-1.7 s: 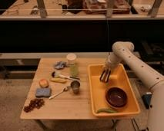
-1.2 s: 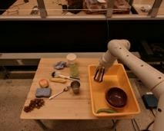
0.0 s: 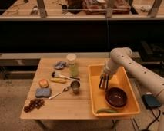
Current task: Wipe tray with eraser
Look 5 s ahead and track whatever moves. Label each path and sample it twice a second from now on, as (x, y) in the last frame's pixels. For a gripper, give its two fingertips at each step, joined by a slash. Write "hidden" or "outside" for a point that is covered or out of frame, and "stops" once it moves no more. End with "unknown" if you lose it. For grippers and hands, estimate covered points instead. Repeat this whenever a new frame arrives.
small eraser: (104, 85) (100, 84) (97, 83) (95, 87) (99, 87) (99, 87) (95, 88) (95, 88) (96, 86) (97, 84) (99, 86)
robot's right gripper: (102, 78)/(101, 77) (103, 75)/(102, 74) (97, 74)/(96, 74) (93, 78)/(92, 78) (100, 80)/(99, 80) (99, 77)/(99, 77) (93, 80)/(92, 79) (95, 82)/(94, 82) (98, 80)/(98, 80) (95, 76)/(94, 76) (95, 78)/(94, 78)

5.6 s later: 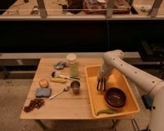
small eraser: (101, 88) (100, 88) (99, 88) (100, 88) (103, 85) (98, 83) (96, 87) (100, 89) (100, 87) (97, 88) (97, 90)
robot's right gripper: (100, 80)/(99, 80) (99, 76)/(98, 76) (95, 78)/(94, 78) (98, 80)/(97, 80) (104, 78)/(103, 78) (97, 75)/(97, 75) (93, 80)/(92, 79) (98, 82)/(97, 82) (100, 78)/(99, 78) (94, 78)/(93, 78) (94, 84)/(93, 84)

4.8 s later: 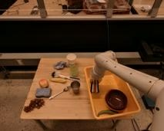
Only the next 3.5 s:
small eraser: (95, 89) (99, 91) (101, 90) (98, 89) (98, 91) (102, 91) (102, 88) (97, 84)
robot's right gripper: (92, 81)/(92, 81) (98, 84)/(97, 84) (100, 81)/(99, 81) (95, 79)/(94, 79) (94, 83)/(93, 83) (100, 83)/(99, 83) (101, 79)/(100, 79) (95, 78)/(94, 78)

